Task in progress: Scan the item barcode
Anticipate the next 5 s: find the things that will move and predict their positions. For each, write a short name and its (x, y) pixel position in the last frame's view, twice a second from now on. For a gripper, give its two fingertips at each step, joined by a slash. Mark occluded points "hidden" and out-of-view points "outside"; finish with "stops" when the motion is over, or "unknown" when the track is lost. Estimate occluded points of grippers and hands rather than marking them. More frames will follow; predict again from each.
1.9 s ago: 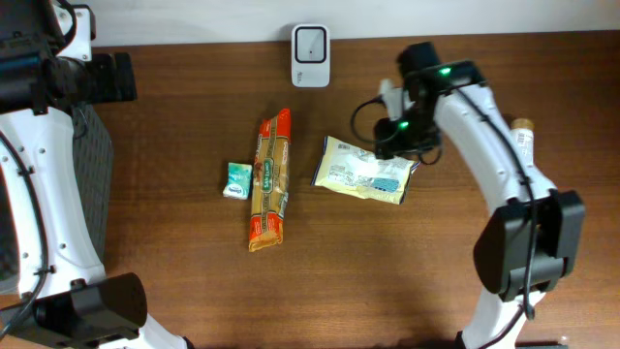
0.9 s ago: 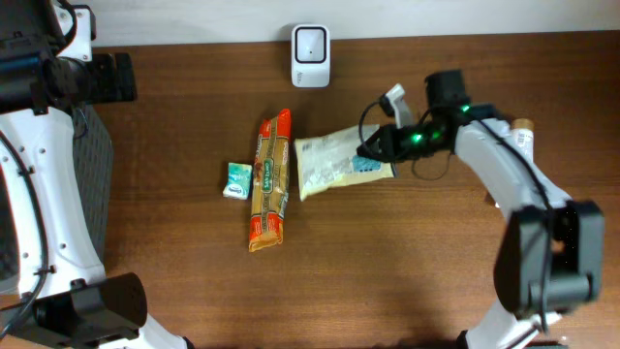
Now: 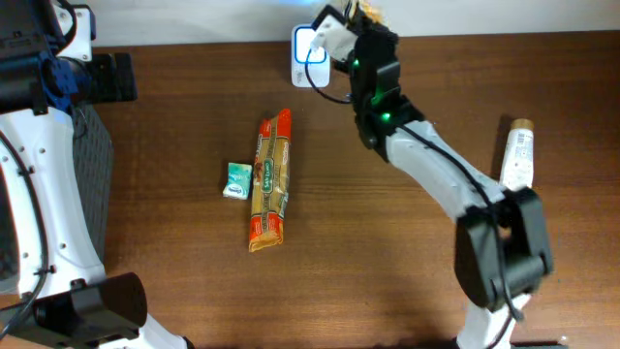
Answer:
pale yellow food pouch: (362, 12) (350, 10) (337, 7) (341, 25) (420, 118) (491, 165) stops
orange spaghetti packet: (270, 180) (270, 180) (270, 180) (270, 180) (270, 180) (270, 180) (270, 181) (285, 184) (362, 186) (335, 202) (326, 206)
robot's right gripper: (356, 11)/(356, 11) (315, 1)/(315, 1) (311, 7)/(311, 7) (321, 2)/(321, 2) (467, 107)/(467, 107) (497, 123)/(540, 142) (270, 157)/(298, 160) (264, 176)/(272, 176) (362, 166)/(365, 165) (282, 219)/(306, 203) (338, 178)/(361, 175)

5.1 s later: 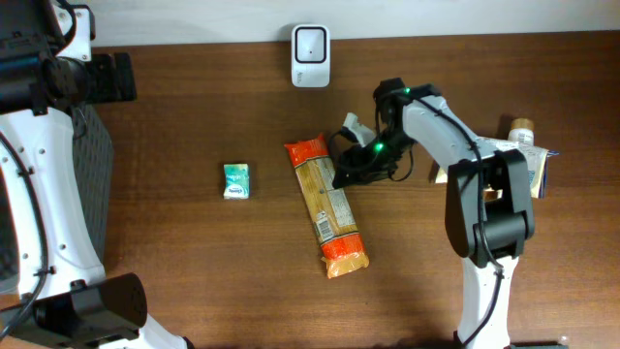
orange spaghetti packet: (326, 206) (311, 214) (355, 207) (349, 209) (343, 212) (349, 181) (375, 100) (331, 66) (293, 43) (293, 35) (322, 52)
robot's right gripper: (334, 186)/(354, 182) (311, 198)/(318, 197) (351, 185)/(351, 185) (312, 202)/(343, 194) (331, 197)/(358, 194) (330, 201)/(332, 201) (382, 85)/(382, 85) (315, 77)/(315, 77) (302, 38)/(302, 37) (293, 45)/(293, 45) (297, 57)/(297, 57)

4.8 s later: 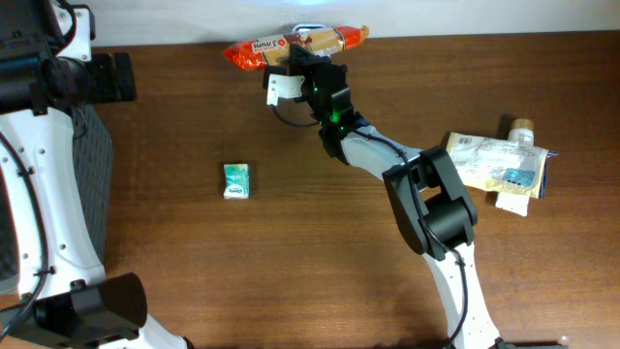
orange spaghetti packet: (295, 47) (353, 59) (425, 148) (434, 166) stops
small teal tissue pack: (236, 181) (236, 181) (236, 181) (236, 181) (263, 178) (299, 174) (319, 171) (319, 169) hidden (345, 179) (345, 179)
robot's right gripper: (292, 48)/(292, 48) (355, 54)/(355, 54) (440, 138)/(471, 139) (244, 150)/(263, 144) (240, 187)/(253, 183) (271, 188)/(271, 188) (353, 169)/(353, 169) (333, 172)/(334, 170) (372, 159)/(372, 159) (316, 180)/(325, 170) (353, 166)/(366, 161)

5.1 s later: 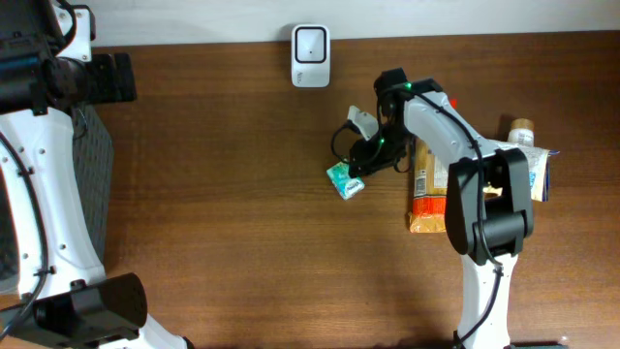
small teal tissue pack: (345, 179) (319, 138) hidden hidden hidden hidden (380, 171) stops
robot's right gripper: (351, 175)/(364, 170) (340, 168)/(340, 168) (323, 73)/(324, 73) (318, 28)/(318, 28) (320, 50)/(320, 50) (405, 144)/(405, 144) (408, 102)/(434, 101) (466, 106)/(548, 96) (480, 156)/(546, 154) (433, 211)/(483, 206) (434, 211)/(484, 206)

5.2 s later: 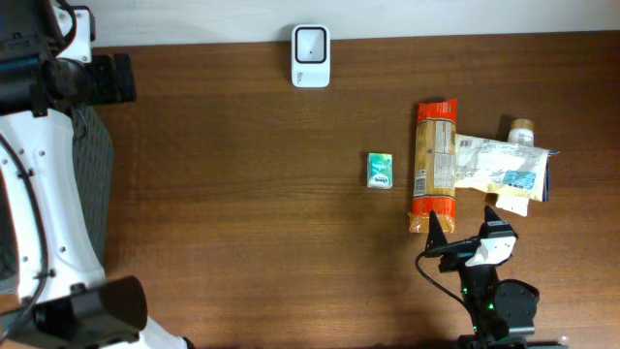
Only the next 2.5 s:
robot's left gripper: (64, 81)/(127, 77) (137, 166)/(196, 174) (146, 220)/(201, 224) stops

